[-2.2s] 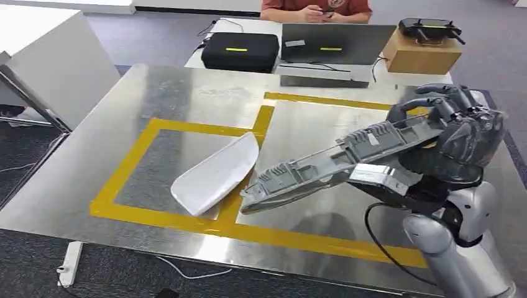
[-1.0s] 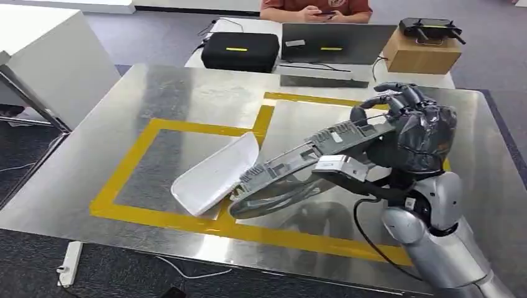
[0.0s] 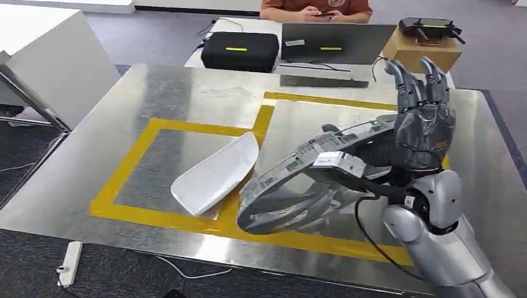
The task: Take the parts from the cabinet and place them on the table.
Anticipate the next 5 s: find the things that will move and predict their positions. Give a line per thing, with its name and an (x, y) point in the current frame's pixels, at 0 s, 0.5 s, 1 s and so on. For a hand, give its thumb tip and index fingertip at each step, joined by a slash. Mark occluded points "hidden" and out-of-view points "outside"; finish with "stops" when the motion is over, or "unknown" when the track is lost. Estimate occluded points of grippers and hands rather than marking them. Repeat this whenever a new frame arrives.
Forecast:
silver hubcap: (325, 173) (322, 170) (319, 167) (320, 168) (325, 173) (329, 174) (332, 176) (335, 178) (341, 172) (356, 161) (355, 162)
right robot hand: (327, 128)/(390, 64) (319, 128)/(365, 63) (310, 128)/(340, 62) (300, 130)/(317, 67) (290, 135)/(301, 77) (287, 138)/(290, 84) (284, 145)/(272, 97) (281, 152)/(253, 109) (276, 158)/(237, 121) (278, 153)/(231, 121) (283, 138)/(236, 105)

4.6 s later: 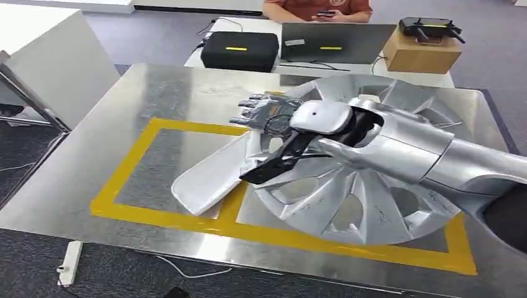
silver hubcap: (359, 159) (354, 163) (348, 167) (339, 166) (328, 161) (318, 155) (311, 147) (303, 138) (301, 144) (305, 131) (302, 122)
right robot hand: (279, 151)/(230, 120) (284, 134)/(238, 101) (288, 117)/(246, 82) (290, 105)/(257, 71) (291, 97)/(269, 66) (297, 94)/(291, 53) (310, 99)/(328, 28) (324, 104)/(366, 3) (347, 112)/(409, 4) (346, 115)/(345, 27) (342, 107)/(292, 40)

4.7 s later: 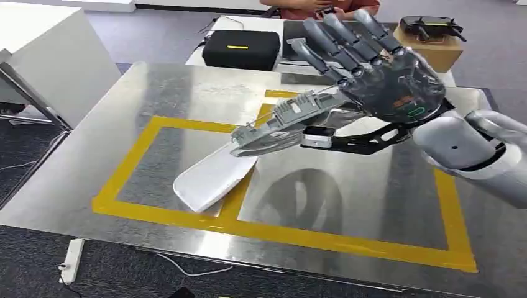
silver hubcap: (309, 121) (297, 123) (285, 124) (278, 125) (278, 126) (279, 126) (278, 125) (268, 122) (260, 116) (263, 102) (263, 86)
white plastic panel: (217, 173) (209, 168) (201, 164) (198, 163) (200, 166) (202, 170) (200, 169) (191, 165) (185, 158) (192, 138) (196, 120)
right robot hand: (339, 115)/(291, 43) (344, 102)/(292, 38) (348, 88)/(294, 33) (349, 89)/(314, 36) (345, 111)/(363, 48) (340, 133)/(411, 61) (364, 127)/(439, 65) (362, 135)/(438, 61) (361, 142)/(436, 57) (368, 146)/(432, 55) (375, 156)/(442, 69)

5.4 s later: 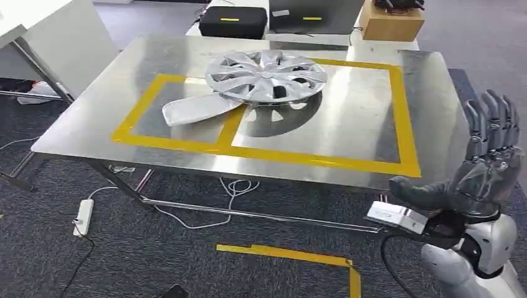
silver hubcap: (266, 77) (268, 66) (267, 57) (265, 49) (266, 37) (268, 23) (269, 17) (271, 11) (273, 5) (278, 3) (283, 3)
white plastic panel: (202, 108) (207, 95) (210, 82) (213, 71) (217, 57) (221, 41) (226, 34) (230, 28) (235, 21) (240, 18) (245, 18)
right robot hand: (392, 182)/(469, 103) (457, 223)/(522, 214) outside outside outside outside outside outside outside outside outside

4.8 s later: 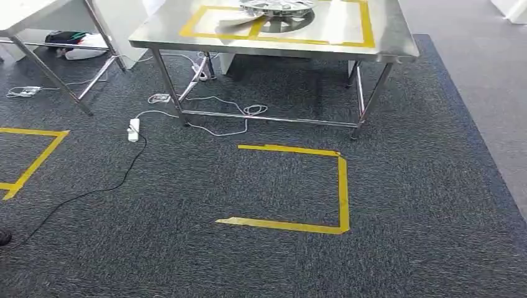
silver hubcap: (278, 3) (292, 3) (335, 4) (396, 7) (471, 16) (523, 33) hidden hidden hidden hidden hidden
white plastic panel: (240, 18) (253, 17) (293, 16) (349, 16) (414, 24) (494, 43) hidden hidden hidden hidden hidden

